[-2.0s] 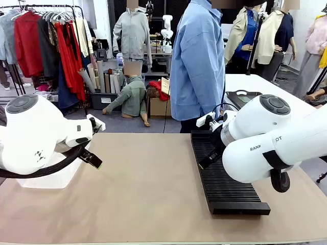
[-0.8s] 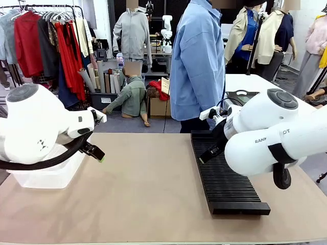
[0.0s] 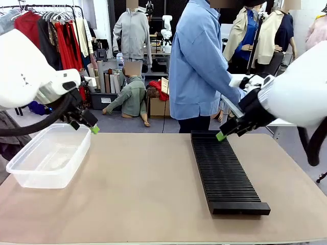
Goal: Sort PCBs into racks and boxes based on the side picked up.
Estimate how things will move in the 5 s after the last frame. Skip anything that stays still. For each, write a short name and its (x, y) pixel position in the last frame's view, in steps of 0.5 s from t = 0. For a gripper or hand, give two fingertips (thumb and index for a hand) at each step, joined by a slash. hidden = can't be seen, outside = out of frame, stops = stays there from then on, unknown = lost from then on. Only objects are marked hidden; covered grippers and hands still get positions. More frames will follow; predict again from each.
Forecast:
black tray: hidden (232, 96) (205, 99) (162, 107) (151, 109) (152, 118) (157, 119) (155, 116) (152, 118) (150, 118) (149, 118)
green circuit board: hidden hidden (193, 101) (149, 108) (136, 109) (137, 118) (149, 110) (151, 103) (149, 114) (145, 116) (142, 117)
green circuit board: hidden (231, 94) (211, 97) (175, 106) (165, 109) (166, 117) (172, 118) (169, 116) (166, 116) (164, 116) (163, 116)
hand on the left: outside (222, 101)/(220, 107) (174, 98)/(172, 104) (126, 103)/(126, 108) (132, 100)/(120, 104) (144, 113)/(127, 115) (147, 105)/(138, 106) (150, 99)/(144, 101) (148, 104)/(144, 106) (145, 106)/(141, 108) (142, 107)/(138, 108)
hand on the right: outside (234, 84)/(233, 88) (223, 89)/(224, 93) (192, 99)/(196, 105) (183, 103)/(186, 109) (185, 110)/(189, 116) (191, 112)/(195, 117) (188, 110)/(192, 115) (183, 109)/(187, 114) (182, 109)/(186, 114) (181, 108)/(185, 114)
robot's left gripper: (97, 131)/(80, 128) (87, 109)/(73, 116) (64, 100)/(60, 112) (49, 99)/(51, 113) (46, 102)/(48, 115) (42, 106)/(44, 115) (43, 108)/(45, 117) (43, 108)/(45, 117) (43, 108)/(45, 117) (43, 108)/(45, 117) (45, 107)/(48, 118)
robot's right gripper: (237, 134)/(219, 136) (241, 124)/(227, 116) (254, 123)/(252, 110) (266, 125)/(278, 110) (270, 127)/(286, 110) (272, 126)/(287, 110) stops

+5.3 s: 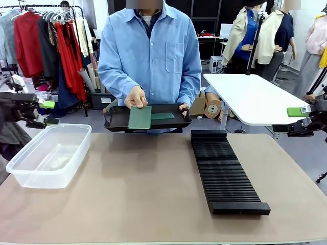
green circuit board: (140, 117) (140, 119) (139, 121) (138, 122) (137, 124) (137, 125) (138, 126) stops
hand on the left: (140, 107)/(136, 109) (140, 109)/(136, 110) (140, 110)/(136, 112) (140, 112)/(136, 113) (138, 113)/(135, 115) (138, 115)/(134, 116) (139, 115)/(135, 116) (140, 114)/(136, 116) (141, 114)/(137, 115) (141, 114)/(137, 115) (138, 112)/(136, 114)
robot's left gripper: (54, 107)/(58, 121) (74, 110)/(77, 126) (94, 115)/(96, 131) (106, 112)/(109, 128) (118, 115)/(121, 131) (130, 116)/(133, 132) (139, 119)/(140, 132) (141, 121)/(142, 127) (142, 124)/(142, 125) stops

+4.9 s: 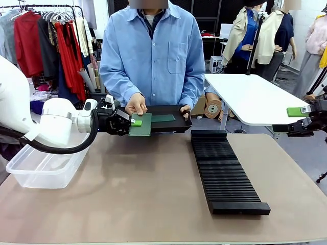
green circuit board: (140, 125) (140, 125) (140, 125) (140, 125) (134, 121) (114, 118) (88, 120) (64, 130) (55, 139) (58, 144) (61, 149)
hand on the left: (141, 114)/(137, 115) (129, 107)/(130, 113) (117, 109)/(114, 116) (116, 108)/(114, 116) (117, 108)/(114, 116) (116, 110)/(113, 118) stops
robot's left gripper: (142, 124)/(142, 125) (142, 124)/(142, 125) (142, 124)/(142, 125) (142, 124)/(142, 125) (139, 124)/(139, 124) (117, 114)/(117, 115) (90, 119)/(89, 120) (64, 131)/(63, 131) (57, 139)/(57, 139) (59, 144)/(59, 144) (63, 149)/(62, 149)

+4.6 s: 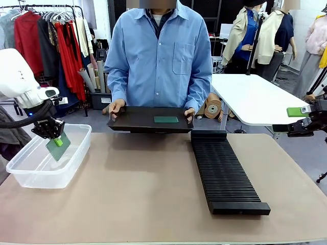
green circuit board: (58, 145) (61, 150) (64, 153) (63, 157) (62, 161) stops
hand on the right: (185, 113)/(189, 119) (185, 113)/(189, 119) (186, 113)/(190, 119) (186, 108)/(193, 114) (186, 103)/(197, 108) (179, 104)/(192, 109) (168, 110)/(182, 113) (161, 114)/(174, 116) (167, 113)/(173, 116) (169, 112)/(171, 115) (168, 110)/(171, 112)
robot's left gripper: (60, 145)/(59, 145) (64, 150)/(63, 150) (66, 154)/(65, 154) (70, 151)/(64, 152) (73, 147)/(58, 149) (72, 140)/(54, 142) (72, 140)/(54, 142) (72, 140)/(54, 142) (74, 138)/(56, 141) (74, 123)/(60, 131) (72, 107)/(64, 120)

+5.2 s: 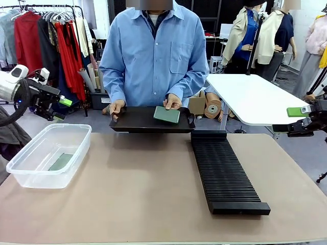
green circuit board: (167, 114) (159, 100) (155, 102) (152, 103) (151, 102) (149, 102) (150, 105) (151, 106) (152, 106) (153, 106) (156, 106)
hand on the right: (168, 108)/(171, 111) (158, 94)/(161, 97) (154, 95)/(158, 99) (151, 96)/(156, 99) (150, 95)/(155, 98) (149, 95)/(154, 99) (150, 98)/(155, 101) (151, 98)/(156, 101) (152, 99)/(157, 101) (153, 99)/(158, 101) (155, 99)/(160, 101)
robot's left gripper: (71, 105)/(66, 117) (65, 105)/(65, 117) stops
robot's right gripper: (273, 129)/(287, 112) (273, 129)/(287, 112) (273, 129)/(287, 112) (273, 129)/(287, 112) (273, 129)/(287, 112) (273, 129)/(287, 112) (273, 129)/(287, 112) (267, 125)/(279, 108) (242, 120)/(251, 103) (230, 117)/(237, 101) (216, 117)/(221, 101)

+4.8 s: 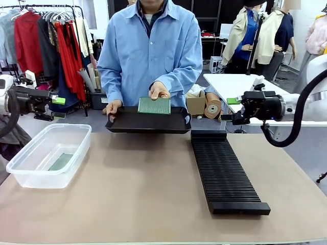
green circuit board: (154, 106) (157, 107) (161, 107) (163, 108) (165, 108) stops
hand on the right: (154, 99)/(159, 101) (157, 99)/(162, 102) (160, 100)/(165, 102) (163, 100)/(167, 103) (164, 100)/(169, 103) (165, 100)/(170, 102) (164, 100)/(169, 102) stops
robot's right gripper: (221, 118)/(227, 102) (209, 117)/(213, 101) (200, 117)/(202, 103) (190, 114)/(192, 100) (183, 113)/(184, 100) (175, 113)/(177, 100) (172, 112)/(174, 99) (170, 109)/(170, 101) (169, 105)/(169, 103) stops

